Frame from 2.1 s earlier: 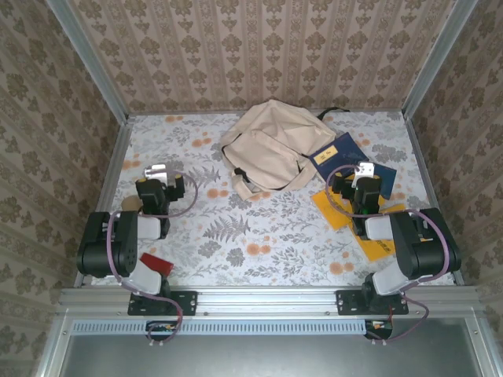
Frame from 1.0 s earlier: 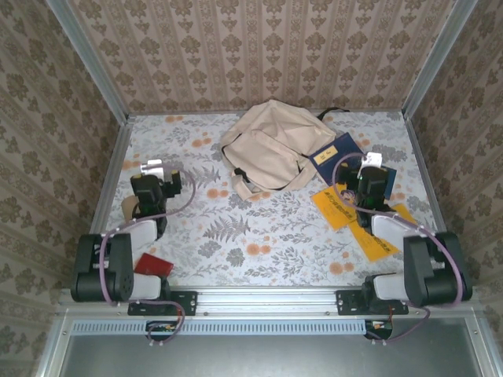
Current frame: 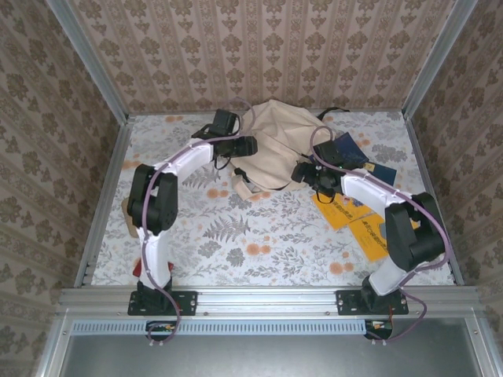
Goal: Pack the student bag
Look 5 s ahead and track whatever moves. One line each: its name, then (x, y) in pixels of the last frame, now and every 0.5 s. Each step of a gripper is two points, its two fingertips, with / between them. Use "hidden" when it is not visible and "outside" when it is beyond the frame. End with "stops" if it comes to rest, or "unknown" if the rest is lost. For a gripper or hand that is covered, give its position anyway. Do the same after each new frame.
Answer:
beige backpack: (273, 146) (266, 155) (246, 188) (241, 196) stops
robot's left gripper: (238, 150)/(253, 148) (236, 179)/(247, 178) (216, 228)/(228, 227) (240, 199)/(254, 197) (267, 208)/(276, 205) (272, 204)/(278, 201) (275, 202)/(277, 201) (278, 199)/(283, 197) (277, 199)/(281, 198) (278, 198)/(281, 197) (274, 202)/(279, 201)
robot's right gripper: (298, 176)/(318, 186) (293, 176)/(311, 184) (282, 187)/(298, 193) (286, 194)/(301, 199) (289, 194)/(302, 200) (288, 194)/(300, 200) (289, 198)/(299, 202) (288, 195)/(297, 199) (290, 192)/(299, 197) (289, 193)/(295, 197) (289, 194)/(290, 195)

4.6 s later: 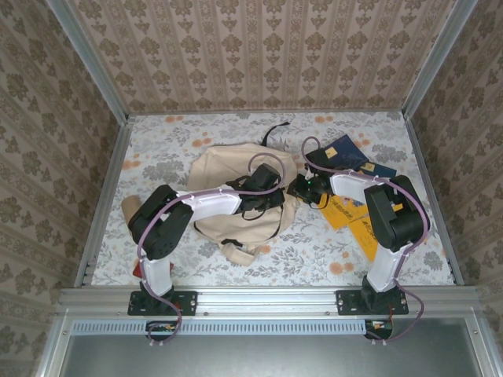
beige backpack: (244, 194) (242, 194) (240, 193) (239, 192) (241, 180) (243, 174) (243, 174) (244, 174) (248, 176) (253, 178) (254, 178)
robot's left gripper: (276, 199)/(280, 198) (274, 202)/(279, 201) (275, 202)/(277, 201) (270, 202)/(270, 202) (256, 214)/(256, 214) (232, 219)/(232, 219) (240, 211)/(240, 211) (242, 210)/(242, 210) (226, 204)/(226, 204) (203, 200)/(203, 200) (228, 203)/(228, 203)
robot's right gripper: (289, 193)/(295, 197) (289, 194)/(290, 194) (288, 193)/(288, 193) (291, 192)/(291, 192) (291, 188)/(292, 188) (292, 185)/(293, 186) (289, 192)/(300, 202) (274, 209)/(279, 215) (286, 208)/(286, 208) (300, 199)/(301, 199) (298, 182)/(313, 193)

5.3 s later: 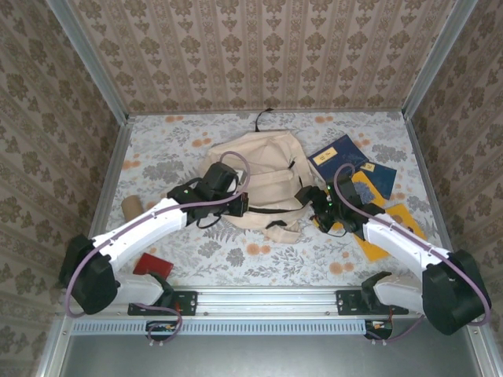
beige backpack: (259, 181) (260, 181) (261, 181) (262, 184) (262, 184) (260, 182) (260, 182) (255, 179) (245, 173) stops
robot's left gripper: (245, 204)/(245, 204) (256, 207)/(256, 207) (251, 205)/(251, 205) (232, 200)/(232, 200) (228, 203)/(228, 203) (220, 196)/(220, 196) (221, 191)/(221, 191) (220, 189)/(220, 189) (185, 181)/(185, 181) (189, 181)/(202, 176) (211, 199)/(215, 198)
robot's right gripper: (297, 198)/(311, 217) (274, 202)/(283, 222) (262, 208)/(267, 219) (269, 219)/(271, 224) (274, 220)/(275, 224) (271, 216)/(272, 218) (272, 214)/(273, 215) (270, 212)/(273, 215) (265, 201)/(283, 212) (268, 190)/(287, 198) (262, 199)/(278, 205)

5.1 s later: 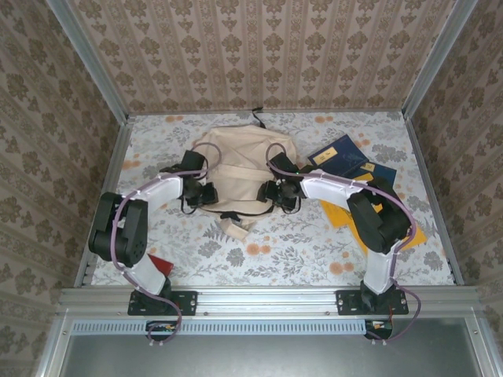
beige backpack: (243, 174) (229, 186) stops
yellow picture book: (352, 200) (352, 200) (352, 200) (346, 203) (338, 209) (336, 210) (321, 218) (307, 225) (307, 225) (306, 223) (306, 220)
robot's left gripper: (211, 202)/(215, 201) (211, 216)/(223, 213) (210, 196)/(230, 193) (207, 193)/(233, 190) (211, 192)/(237, 191) (218, 192)/(244, 192) (228, 191)/(254, 192) (267, 198)/(281, 199) (280, 208)/(290, 210) (280, 215)/(290, 216) (282, 217)/(289, 218)
robot's right gripper: (262, 199)/(278, 205) (265, 190)/(283, 196) (310, 192)/(332, 199) (301, 203)/(323, 208) (303, 205)/(326, 211) (305, 199)/(329, 206) (282, 219)/(304, 222) (324, 219)/(341, 230) (323, 227)/(332, 233) (320, 217)/(329, 222) (314, 219)/(329, 224)

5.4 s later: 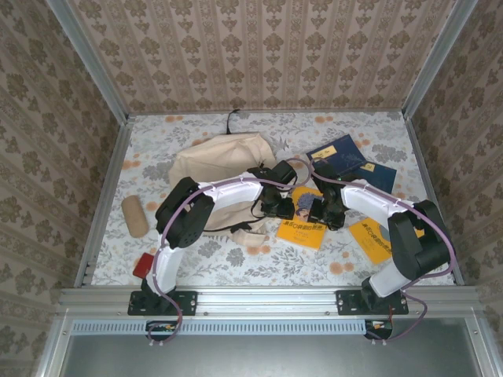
yellow picture book: (306, 218) (305, 216) (307, 211) (305, 200) (266, 204) (279, 209) (285, 212) (286, 212) (280, 200) (271, 179) (262, 158)
robot's left gripper: (282, 218)/(289, 219) (282, 218)/(288, 218) (272, 192)/(289, 192) (247, 192)/(266, 184) (225, 189)/(241, 175) (226, 199)/(244, 186) (248, 205)/(263, 197) (257, 199)/(269, 193) (267, 195)/(272, 192) (265, 175)/(266, 175) (237, 147)/(238, 146)
robot's right gripper: (313, 223)/(325, 227) (321, 224)/(323, 225) (317, 206)/(317, 206) (293, 181)/(294, 181) (262, 178)/(262, 179) (285, 202)/(308, 207) (289, 211)/(309, 216) (289, 212)/(308, 217) (290, 212)/(308, 217) (293, 192)/(315, 202) (289, 173)/(299, 191)

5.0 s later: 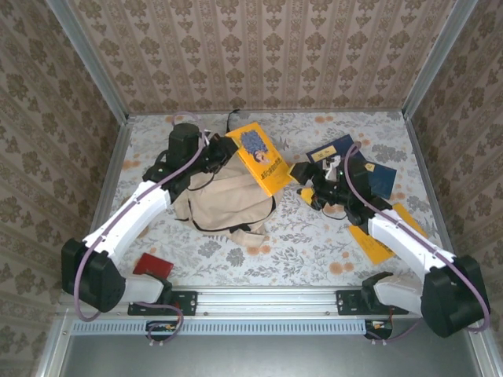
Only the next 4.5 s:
yellow picture book: (262, 158) (257, 148) (254, 149) (247, 153) (241, 157) (243, 158) (251, 167) (280, 175) (312, 179) (314, 184)
robot's left gripper: (237, 146)/(238, 146) (232, 139)/(232, 138) (229, 141)/(229, 140) (223, 153)/(223, 152) (214, 156)/(215, 155) (216, 158)/(216, 157) (216, 171)/(219, 160) (213, 189)/(228, 181) (234, 209)/(252, 212) (240, 215)/(247, 217)
robot's right gripper: (288, 172)/(298, 191) (279, 156)/(279, 180) (277, 160)/(277, 185) (269, 155)/(266, 172) (269, 161)/(268, 172) (266, 158)/(265, 168) (264, 164)/(264, 168) (300, 167)/(303, 170) (325, 175)/(328, 178) (326, 182)/(329, 185)

